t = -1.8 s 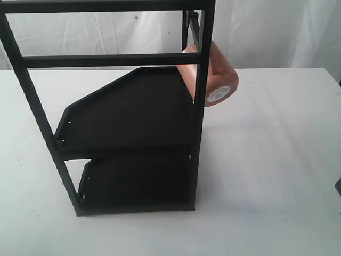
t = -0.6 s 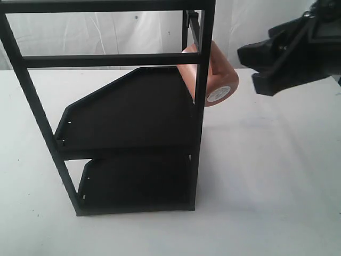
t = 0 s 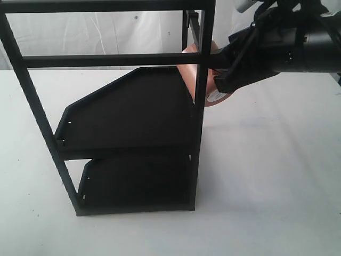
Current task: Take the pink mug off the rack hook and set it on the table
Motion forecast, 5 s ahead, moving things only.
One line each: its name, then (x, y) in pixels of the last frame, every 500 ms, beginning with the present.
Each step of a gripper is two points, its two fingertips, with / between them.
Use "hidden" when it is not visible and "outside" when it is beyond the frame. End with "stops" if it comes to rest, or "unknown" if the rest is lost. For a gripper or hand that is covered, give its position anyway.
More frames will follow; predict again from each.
pink mug: (208, 74) (204, 71) (201, 70) (199, 69) (196, 70) (193, 69) (192, 69) (190, 66) (192, 57) (194, 47) (258, 61)
black tiered rack: (113, 107) (111, 105) (110, 104) (109, 103) (104, 103) (103, 103) stops
robot's right gripper: (206, 63)/(230, 43) (195, 57)/(217, 40) (200, 56)/(212, 47) (198, 58)/(213, 46) (191, 53)/(209, 32) (193, 64)/(208, 41) (188, 67)/(203, 46) (183, 58)/(195, 43) (187, 52)/(191, 47) (196, 36)/(201, 31) (266, 51)/(273, 48)

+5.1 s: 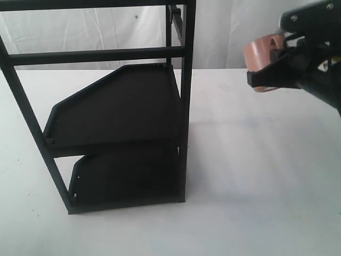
pink mug: (267, 63) (247, 86) (228, 100) (220, 104) (216, 107) (217, 109) stops
robot's right gripper: (271, 55)/(278, 53) (252, 82)/(259, 80) (233, 97)/(239, 95) (225, 106)/(230, 104) (224, 122)/(228, 120) (222, 133)/(230, 130) (222, 130)/(234, 125) (230, 136)/(246, 129) (313, 93)/(317, 92) outside outside

